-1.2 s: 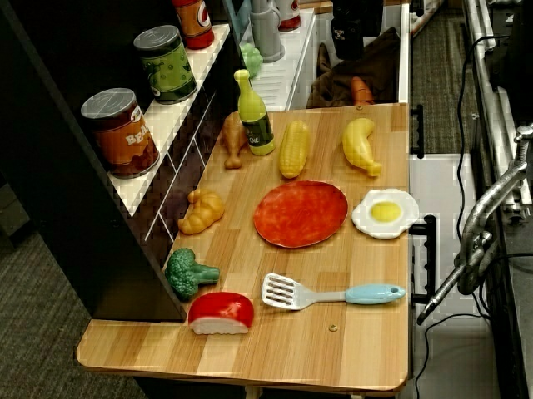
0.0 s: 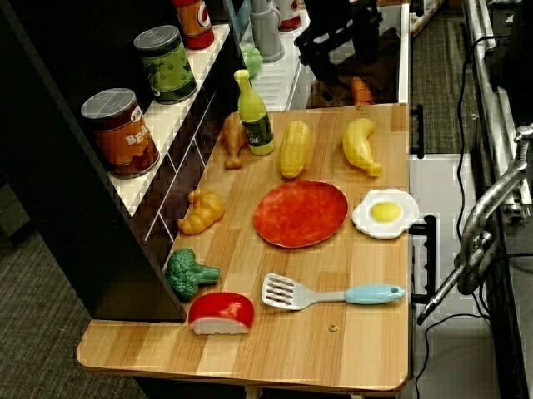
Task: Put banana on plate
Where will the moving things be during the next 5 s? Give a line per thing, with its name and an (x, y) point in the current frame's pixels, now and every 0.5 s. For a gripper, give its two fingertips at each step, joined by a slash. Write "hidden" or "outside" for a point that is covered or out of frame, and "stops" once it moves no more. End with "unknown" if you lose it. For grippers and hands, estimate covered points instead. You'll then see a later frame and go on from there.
yellow toy banana: (359, 147) (359, 147) (359, 147) (359, 147) (358, 148) (357, 149) (356, 150) (342, 149) (320, 147) (302, 152) (298, 186)
black robot gripper: (331, 86)/(368, 63) (331, 98)/(372, 78) (331, 111)/(376, 92) (334, 115)/(380, 97) (333, 126)/(376, 109) (331, 138)/(370, 122) (328, 151)/(364, 136) (314, 156)/(348, 140) (291, 158)/(326, 137) (272, 166)/(307, 143) (268, 201)/(303, 178)

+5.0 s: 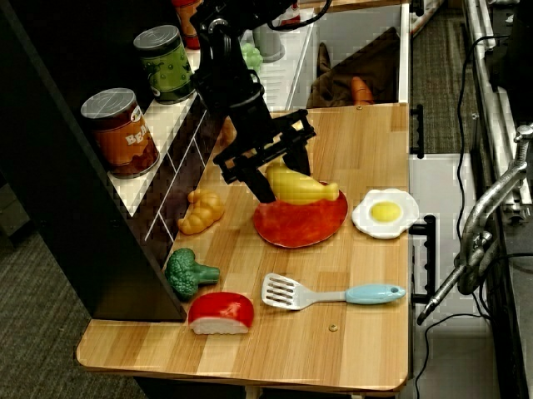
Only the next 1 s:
yellow toy banana: (298, 186) (302, 204) (304, 214)

